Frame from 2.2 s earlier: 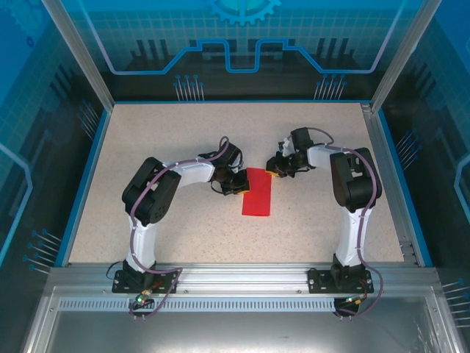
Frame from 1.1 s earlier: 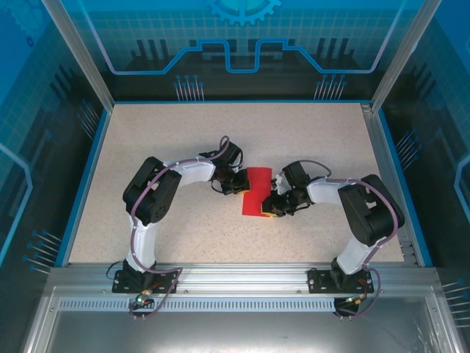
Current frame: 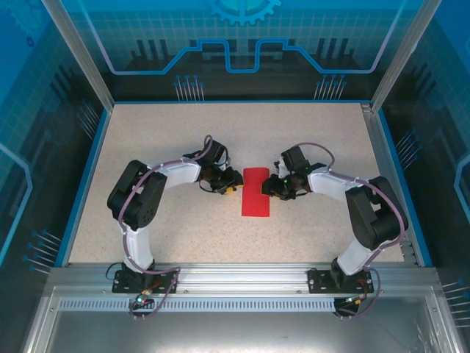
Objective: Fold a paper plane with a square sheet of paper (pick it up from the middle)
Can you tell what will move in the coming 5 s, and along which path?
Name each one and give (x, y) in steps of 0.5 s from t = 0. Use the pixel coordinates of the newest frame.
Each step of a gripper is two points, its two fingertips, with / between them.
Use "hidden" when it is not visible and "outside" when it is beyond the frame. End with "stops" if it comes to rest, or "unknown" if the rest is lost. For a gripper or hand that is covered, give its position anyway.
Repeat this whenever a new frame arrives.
robot's left gripper: (235, 190)/(242, 186) (237, 189)/(243, 185) (236, 190)/(244, 185) (239, 191)/(247, 186) (239, 191)/(247, 186) (238, 198)/(246, 193) (241, 210)/(250, 204) (240, 212)/(250, 206) (241, 212)/(250, 206) (246, 205)/(253, 200) (246, 196)/(252, 189)

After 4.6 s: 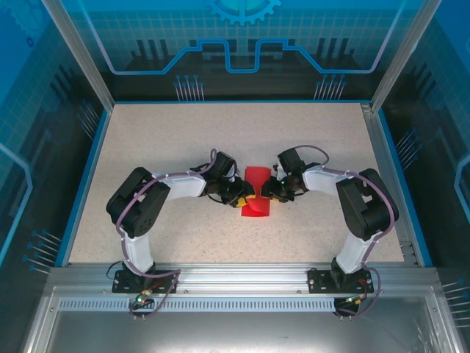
robot's left gripper: (248, 202)/(254, 197) (247, 195)/(252, 190) (249, 192)/(249, 191) (250, 190)/(250, 190) (250, 190)/(251, 189) (250, 191)/(251, 190) (239, 195)/(248, 188) (240, 198)/(244, 195) (247, 209)/(249, 208) (235, 206)/(237, 205) (232, 206)/(235, 205)
robot's right gripper: (263, 196)/(270, 198) (262, 196)/(270, 198) (256, 185)/(269, 187) (245, 211)/(259, 204) (245, 208)/(255, 202) (249, 206)/(254, 203) (255, 201)/(255, 201) (261, 196)/(262, 196) (263, 197)/(263, 197) (257, 199)/(258, 199) (254, 194)/(255, 194)

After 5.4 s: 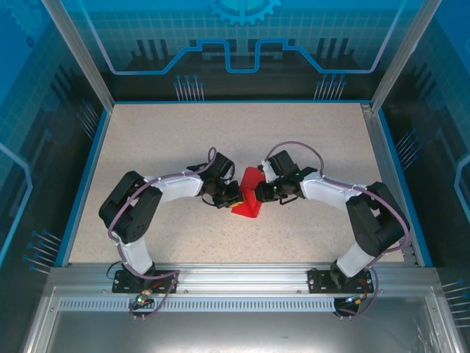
robot's left gripper: (240, 203)/(242, 202) (240, 207)/(242, 207) (241, 207)/(242, 207) (241, 208)/(242, 207) (241, 208)/(242, 207) (241, 208)/(242, 207) (241, 208)/(242, 207) (241, 207)/(242, 207) (241, 207)/(242, 207) (242, 197)/(243, 197) (250, 191)/(250, 190)

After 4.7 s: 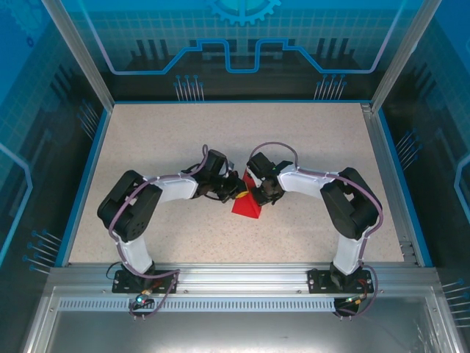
robot's right gripper: (261, 199)/(262, 198) (261, 199)/(262, 198) (260, 199)/(262, 198) (257, 198)/(264, 195) (258, 192)/(261, 192) (250, 204)/(251, 204) (248, 202)/(249, 202) (250, 204)/(251, 205) stops

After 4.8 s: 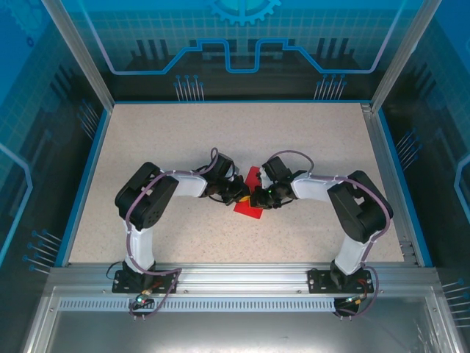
robot's right gripper: (251, 205)/(253, 205) (251, 203)/(253, 203) (251, 206)/(253, 206) (253, 208)/(255, 208) (252, 208)/(254, 209) (254, 212)/(256, 213) (255, 214)/(257, 215) (257, 217)/(259, 218) (261, 218)/(262, 218) (252, 205)/(254, 206) (255, 212)/(255, 212)

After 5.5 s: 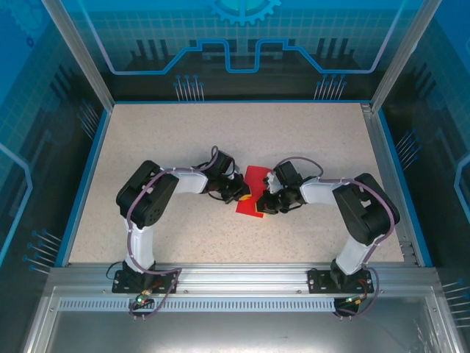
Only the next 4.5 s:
robot's left gripper: (249, 195)/(249, 195) (246, 191)/(246, 191) (238, 184)/(238, 184) (246, 183)/(246, 183) (251, 193)/(252, 193) stops
robot's right gripper: (257, 211)/(257, 211) (257, 211)/(257, 211) (257, 211)/(258, 211) (257, 210)/(257, 211) (256, 208)/(257, 209) (250, 201)/(252, 202) (252, 202)/(254, 203) (255, 211)/(257, 211) (254, 211)/(256, 211) (257, 216)/(259, 217)

